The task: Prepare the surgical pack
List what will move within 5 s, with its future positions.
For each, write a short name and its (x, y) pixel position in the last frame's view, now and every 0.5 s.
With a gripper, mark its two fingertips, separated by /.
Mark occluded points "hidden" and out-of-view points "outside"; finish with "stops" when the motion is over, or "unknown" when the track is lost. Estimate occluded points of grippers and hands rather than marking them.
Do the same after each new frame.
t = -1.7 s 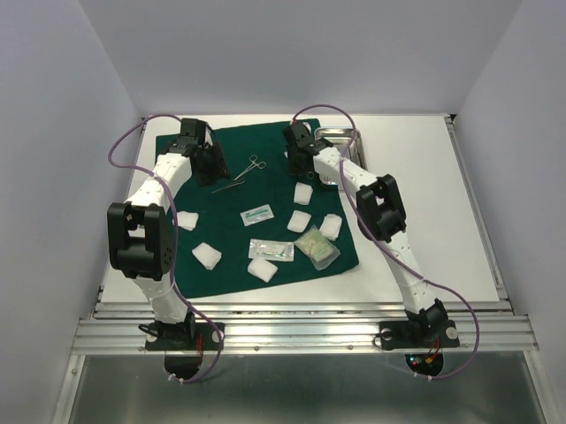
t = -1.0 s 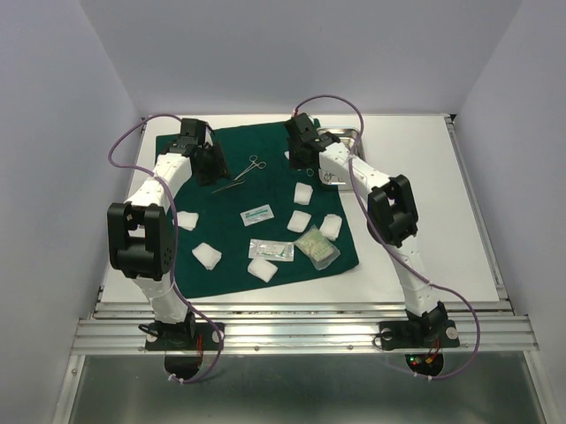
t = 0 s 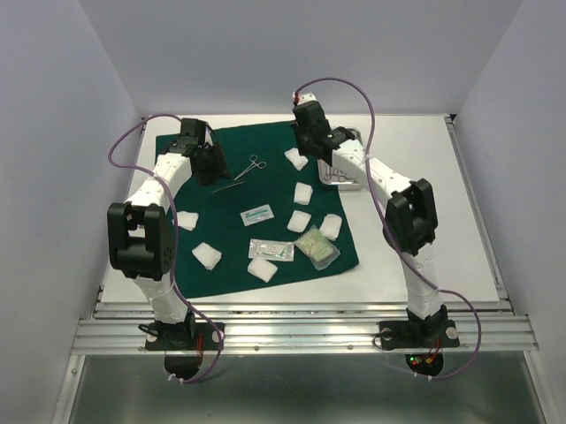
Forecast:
steel scissors: (312, 151) (325, 159) (335, 165) stops
steel tweezers: (228, 186) (228, 186) (228, 186) (229, 187) (232, 187) (235, 188) (238, 189) (241, 189) (244, 190) (247, 191) (250, 191)
left gripper: (204, 185)/(225, 177) (204, 185)/(225, 177) (205, 184)/(226, 176) (205, 182)/(228, 175) (201, 183)/(223, 176) (197, 184)/(218, 176) (193, 185)/(213, 177) (188, 186)/(208, 178) (184, 187)/(204, 179) (180, 188)/(199, 179) (179, 190)/(197, 180)
right gripper: (306, 155)/(312, 155) (319, 162)/(325, 162) (328, 166)/(336, 167) (321, 166)/(337, 167) (311, 169)/(327, 170) (301, 172)/(316, 173) (290, 175)/(306, 176) (280, 178)/(296, 178) (270, 180)/(286, 181) (260, 183)/(276, 184) (259, 184)/(275, 185)

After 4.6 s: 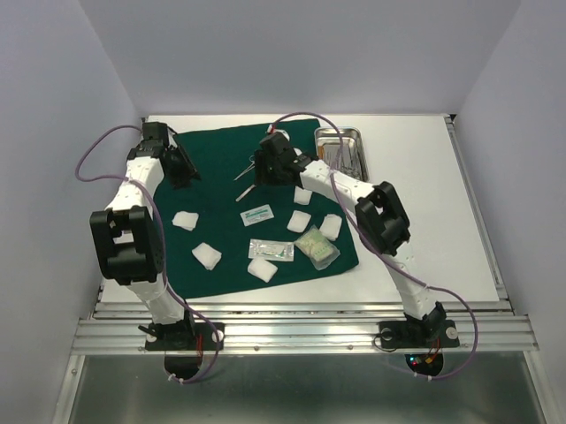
ring-handled forceps: (250, 167) (249, 165) (249, 163) (248, 161) (247, 159) (246, 156) (245, 154) (245, 152) (244, 150) stops
steel tweezers: (248, 191) (250, 191) (253, 190) (255, 190) (258, 190) (260, 190) (262, 189) (265, 189) (267, 189) (270, 189) (272, 189)
white gauze pad: (207, 255) (207, 254) (208, 252) (208, 251) (209, 250) (209, 248) (210, 247) (210, 245) stops
white gauze pad: (186, 220) (186, 219) (187, 217) (188, 216) (189, 214) (189, 213) (190, 211) (191, 210) (192, 209) stops
left gripper: (180, 188)/(198, 179) (179, 190)/(197, 181) (178, 192)/(196, 182) (177, 194)/(195, 183) (176, 195)/(193, 185) (175, 197)/(192, 186) (174, 199)/(191, 187) (173, 201)/(190, 189) (172, 203)/(189, 190) stops

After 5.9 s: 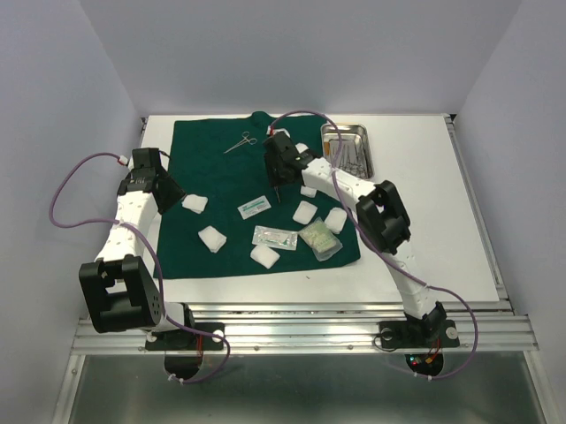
steel tweezers: (277, 188) (278, 188) (294, 171) (315, 155) (348, 151) (344, 160) stops
left gripper: (169, 209)/(184, 195) (169, 209)/(184, 195) (172, 210)/(188, 196) (175, 210)/(192, 197) (177, 208)/(194, 195) (181, 197)/(198, 185) (200, 158)/(219, 150) (207, 156)/(227, 150) (211, 163)/(231, 159) (219, 155)/(235, 152) (223, 152)/(237, 149)
right gripper: (270, 185)/(285, 185) (275, 191)/(280, 191) (290, 175)/(296, 175) (311, 159)/(316, 159) (342, 151)/(350, 151) (326, 156)/(343, 157) (290, 161)/(306, 162) (281, 173)/(296, 173) (278, 187)/(292, 187) (279, 182)/(295, 182) (281, 179)/(297, 179)

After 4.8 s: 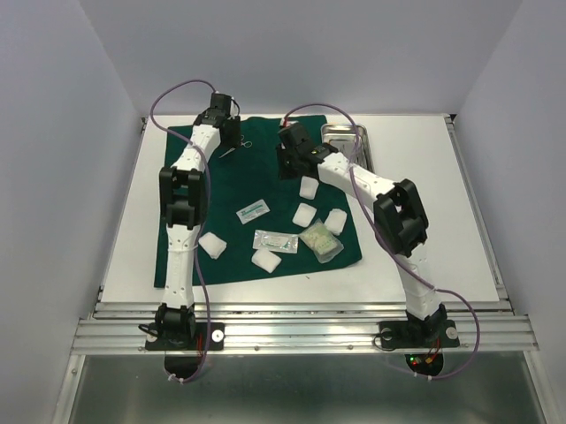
ring-handled forceps: (236, 146) (234, 147) (232, 149) (230, 150) (228, 151) (225, 149) (229, 153) (250, 171) (271, 186) (277, 190) (277, 190)
left gripper: (223, 151)/(238, 148) (223, 153)/(236, 150) (224, 155)/(235, 152) (224, 156)/(233, 155) (224, 158)/(232, 157) (223, 154)/(229, 153) (226, 157)/(232, 156) (231, 173)/(241, 169) (224, 181)/(243, 172) (202, 186)/(223, 174) (195, 187)/(215, 176)
right gripper: (280, 178)/(296, 178) (281, 180)/(297, 180) (282, 181)/(298, 181) (283, 183)/(299, 182) (284, 184)/(299, 183) (284, 185)/(300, 184) (286, 185)/(302, 184) (290, 186)/(307, 185) (291, 189)/(309, 188) (280, 194)/(295, 194) (275, 200)/(287, 199)

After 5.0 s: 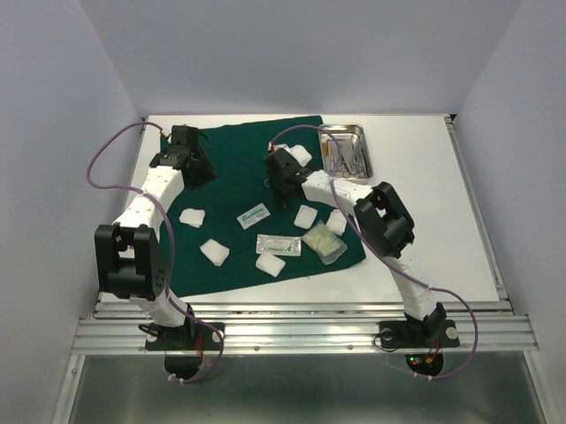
ring-handled forceps: (277, 190) (277, 190) (277, 190) (277, 190) (279, 184) (305, 151) (353, 143) (355, 157) stops
right gripper: (275, 201)/(287, 200) (275, 198)/(288, 197) (276, 201)/(285, 200) (278, 201)/(284, 200) (279, 194)/(286, 193) (304, 165)/(310, 165) (349, 151)/(355, 151) (352, 160)/(357, 160) (349, 162)/(362, 162) (341, 153)/(358, 153) (342, 155)/(357, 155)

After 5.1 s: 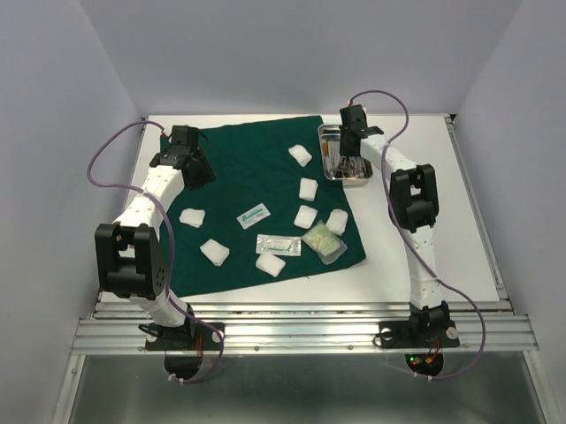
small white and teal packet: (253, 216) (253, 216) (253, 216) (253, 216) (252, 216) (250, 217) (248, 218) (247, 218) (247, 218) (242, 217) (236, 216)
left gripper: (195, 187)/(215, 177) (195, 187)/(215, 177) (195, 187)/(215, 177) (195, 187)/(215, 177) (194, 188)/(214, 177) (192, 190)/(213, 179) (191, 191)/(211, 180) (190, 192)/(210, 181) (182, 193)/(202, 181) (174, 192)/(193, 180) (170, 192)/(188, 179)
right gripper: (342, 156)/(356, 156) (332, 166)/(347, 166) (322, 175)/(338, 175) (313, 184)/(329, 184) (299, 193)/(315, 193) (283, 202)/(297, 201) (267, 210)/(280, 210) (259, 214)/(272, 213) (247, 220)/(259, 217) (240, 222)/(252, 221) (241, 219)/(252, 223)

